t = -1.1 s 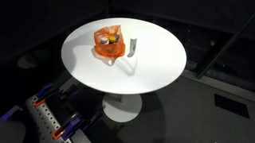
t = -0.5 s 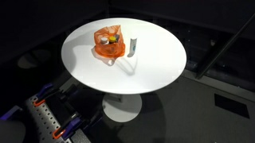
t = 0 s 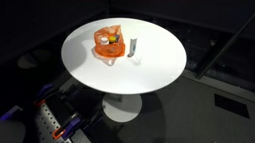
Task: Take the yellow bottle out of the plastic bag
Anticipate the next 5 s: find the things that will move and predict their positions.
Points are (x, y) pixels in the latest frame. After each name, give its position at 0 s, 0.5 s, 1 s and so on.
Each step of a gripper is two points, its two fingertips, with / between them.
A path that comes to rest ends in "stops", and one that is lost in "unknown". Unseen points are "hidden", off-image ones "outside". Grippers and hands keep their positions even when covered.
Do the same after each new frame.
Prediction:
yellow-capped bottle: (113, 45) (113, 45) (113, 45) (113, 45) (113, 45) (113, 45) (113, 45) (113, 45) (113, 45) (113, 38) (120, 29)
gripper: outside outside (117, 12)/(103, 8) (117, 15)/(103, 11) (118, 24)/(105, 19) (117, 34)/(105, 29) (117, 39)/(106, 34) (118, 40)/(107, 36) (116, 40)/(111, 38) (117, 33)/(112, 31) (119, 17)/(113, 15)

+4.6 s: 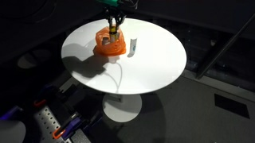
yellow-capped bottle: (114, 36) (122, 28) (130, 20) (133, 30) (134, 43) (135, 56) (135, 58) stops
gripper: (117, 31)/(111, 28) (121, 15)/(115, 12) (134, 12)/(129, 8) (140, 26)/(135, 22) (142, 42)/(137, 38) (140, 52)/(136, 47) (140, 56)/(135, 50) (138, 49)/(128, 39) (131, 35)/(118, 29) (125, 20)/(111, 17) (121, 18)/(107, 15)

